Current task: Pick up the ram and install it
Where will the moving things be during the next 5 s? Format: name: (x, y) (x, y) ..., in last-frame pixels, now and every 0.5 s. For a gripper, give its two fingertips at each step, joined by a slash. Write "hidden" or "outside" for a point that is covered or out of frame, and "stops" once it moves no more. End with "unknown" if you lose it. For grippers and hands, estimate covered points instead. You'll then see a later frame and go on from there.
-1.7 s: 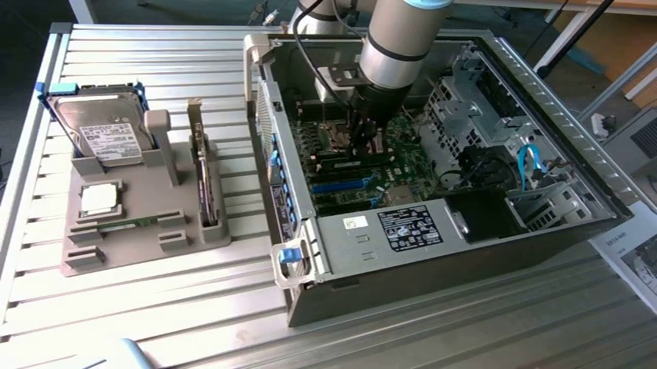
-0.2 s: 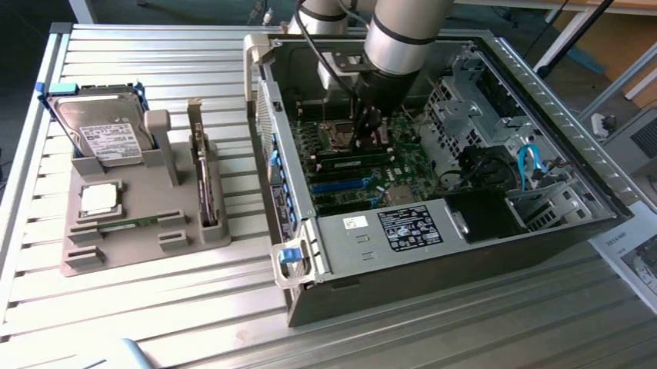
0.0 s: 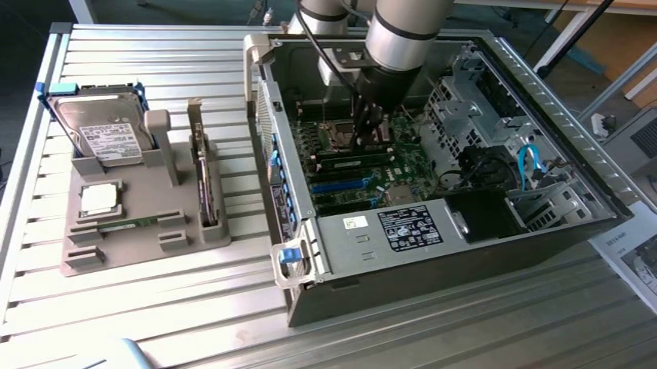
black robot gripper: (355, 148)/(355, 145) (356, 147)/(356, 144) (356, 146)/(356, 143) (357, 144)/(357, 141) (358, 140)/(358, 137) (359, 137)/(359, 134) (360, 134)/(360, 130) (361, 130)/(361, 127) (362, 128)/(362, 125) stops

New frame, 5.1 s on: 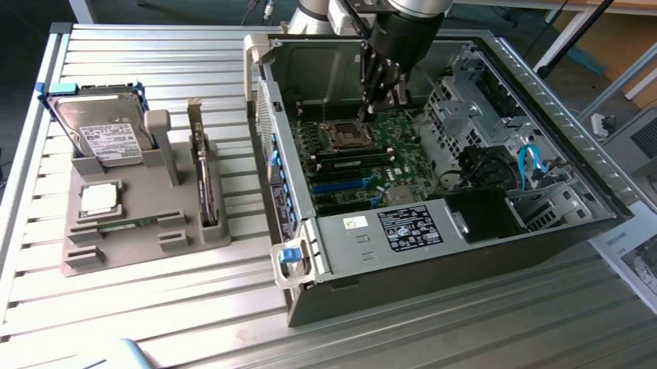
black robot gripper: (363, 124)/(363, 121) (364, 122)/(364, 119) (367, 115)/(367, 112) (370, 111)/(370, 107) (373, 110)/(373, 107) (379, 110)/(379, 107) stops

